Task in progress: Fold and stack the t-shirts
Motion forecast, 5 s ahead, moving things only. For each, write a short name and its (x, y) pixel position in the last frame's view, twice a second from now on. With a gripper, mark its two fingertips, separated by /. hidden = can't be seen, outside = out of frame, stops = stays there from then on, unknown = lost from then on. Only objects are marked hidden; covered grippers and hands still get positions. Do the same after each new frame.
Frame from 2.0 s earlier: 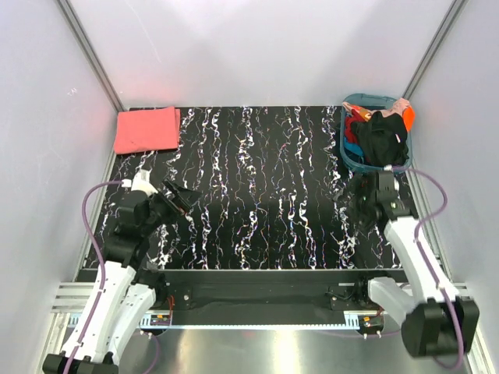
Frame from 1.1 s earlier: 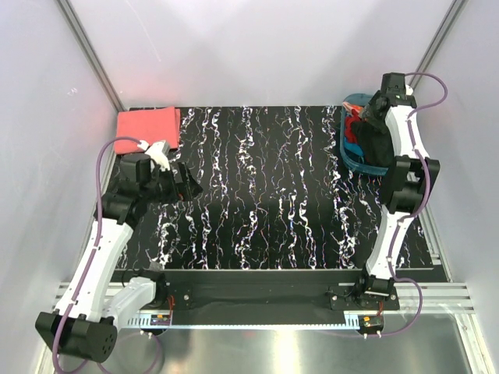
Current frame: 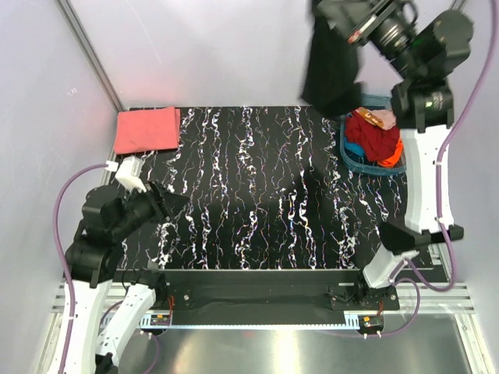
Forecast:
black t-shirt: (331, 64) (226, 195) (225, 196) (226, 196) (232, 194) (251, 188) (252, 188) (253, 188) (255, 185) (263, 163) (292, 141)
left gripper: (189, 198)/(185, 204) (189, 195)/(186, 200) (211, 185)/(210, 196) (206, 192)/(208, 208) (199, 202)/(202, 216) (207, 187)/(208, 202) (216, 190)/(218, 205) (218, 192)/(220, 206) (215, 193)/(216, 207) (208, 183)/(213, 199) (187, 162)/(202, 171)
right gripper: (317, 5)/(320, 11) (309, 151)/(316, 165) (277, 186)/(283, 201) (256, 206)/(257, 220) (271, 195)/(275, 199) (284, 198)/(287, 210) (288, 216)/(289, 231) (292, 229)/(291, 241) (292, 219)/(295, 223) (289, 138)/(292, 142) (296, 69)/(296, 74)

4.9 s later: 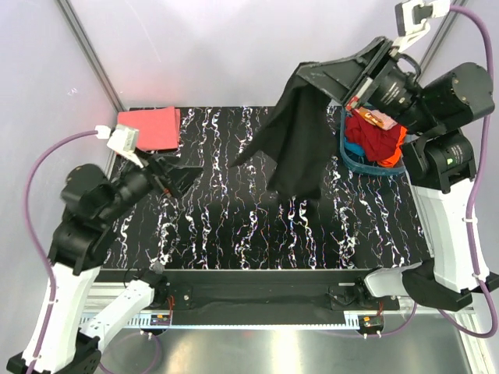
black t-shirt: (294, 136) (280, 178) (263, 144) (284, 152) (246, 159) (192, 156) (201, 184) (234, 200) (247, 201) (248, 192) (249, 184)
left gripper: (187, 161)/(202, 169) (183, 167)/(203, 186) (202, 149)/(224, 174) (256, 156)/(264, 170) (232, 142)/(235, 149) (184, 127)/(186, 133) (241, 166)/(239, 173) (275, 185)/(272, 198) (268, 183)/(266, 199) (245, 174)/(244, 189) (221, 165)/(221, 179)
right gripper: (299, 69)/(299, 73) (283, 71)/(283, 75) (272, 77)/(272, 81) (268, 74)/(269, 78) (250, 71)/(251, 76) (225, 68)/(226, 73) (273, 105)/(275, 110) (309, 156)/(317, 164) (316, 175)/(325, 185) (306, 168)/(311, 180) (295, 162)/(298, 175)

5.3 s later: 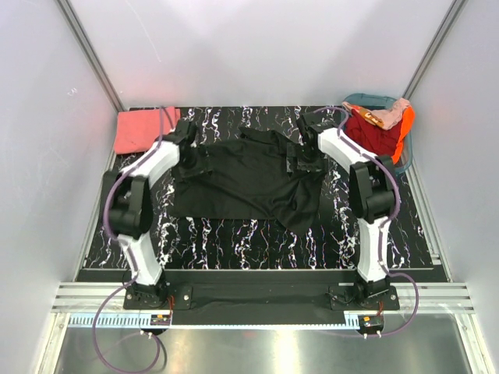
black t-shirt: (249, 179) (249, 179) (249, 179) (249, 179) (249, 179) (249, 180) (249, 180) (249, 180) (249, 179) (244, 164) (254, 157)
left gripper: (209, 160)/(209, 173) (181, 188)/(184, 203) (174, 197)/(173, 211) (173, 198)/(172, 211) (172, 199)/(172, 212) (173, 205)/(172, 210) (174, 206)/(172, 210) (174, 206)/(172, 209) (172, 203)/(171, 207) (154, 170)/(152, 174) (122, 123)/(121, 128)
right gripper: (289, 158)/(291, 172) (305, 175)/(306, 190) (310, 191)/(309, 206) (311, 199)/(307, 215) (311, 215)/(306, 231) (308, 223)/(306, 237) (303, 227)/(306, 237) (303, 228)/(305, 232) (315, 215)/(316, 219) (333, 148)/(336, 152) (382, 100)/(382, 105)

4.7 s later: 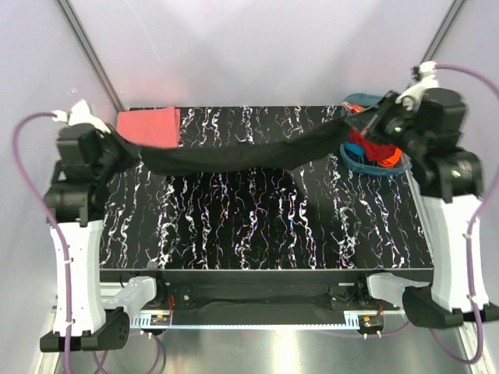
black t-shirt: (246, 154) (261, 160) (244, 156) (269, 99) (271, 167) (263, 205) (253, 230) (249, 210) (249, 204) (248, 173) (266, 102)
left gripper: (141, 148)/(140, 153) (106, 102)/(105, 107) (127, 50)/(127, 55) (101, 65)/(100, 71) (53, 117)/(48, 119) (116, 149)/(112, 152) (173, 175)/(171, 178) (172, 151)/(170, 155) (171, 150)/(169, 154) (159, 114)/(157, 118) (109, 74)/(106, 78)
right gripper: (345, 118)/(347, 123) (414, 84)/(413, 89) (369, 34)/(369, 40) (411, 34)/(410, 39) (486, 103)/(484, 109) (400, 123)/(400, 128) (322, 136)/(325, 140) (310, 115)/(312, 119) (307, 113)/(309, 117) (321, 80)/(324, 84) (396, 29)/(395, 34)

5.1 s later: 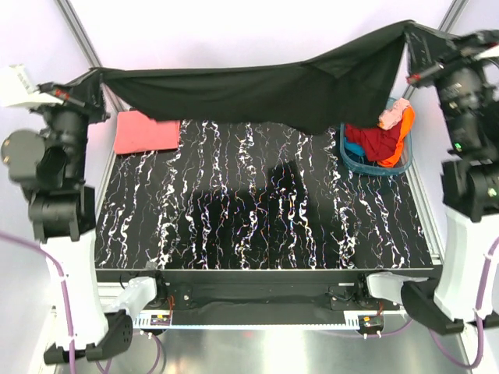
black t-shirt: (269, 91) (250, 145) (245, 142) (248, 113) (252, 136) (250, 192) (249, 216) (248, 197) (248, 193) (248, 197) (247, 203)
left gripper: (101, 69)/(98, 72) (77, 96)/(73, 100) (105, 81)/(104, 85) (84, 84)/(80, 88) (80, 115)/(76, 118) (131, 149)/(128, 153) (163, 161)/(161, 165) (170, 143)/(167, 147) (172, 143)/(170, 147) (170, 151)/(168, 155) (167, 157)/(165, 161)
right gripper: (408, 22)/(406, 27) (419, 47)/(416, 53) (374, 32)/(373, 36) (403, 32)/(401, 37) (415, 65)/(414, 70) (358, 105)/(359, 110) (321, 122)/(323, 127) (311, 107)/(313, 112) (309, 109)/(311, 113) (315, 126)/(317, 129) (317, 146)/(319, 149)

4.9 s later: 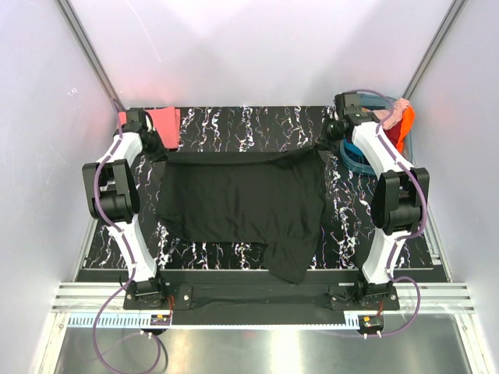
left gripper: (168, 157)/(165, 161) (165, 160)/(163, 164) (165, 164)/(163, 168) (165, 166)/(163, 170) (165, 168)/(163, 172) (166, 169)/(164, 173) (168, 170)/(159, 178) stops
right gripper: (317, 144)/(319, 147) (318, 153)/(320, 156) (317, 163)/(319, 166) (315, 172)/(318, 175) (315, 177)/(317, 180) (314, 184)/(316, 187) (313, 185)/(316, 188) (313, 184)/(315, 187) (313, 185)/(315, 189) (313, 190)/(316, 193) (313, 186)/(320, 192)

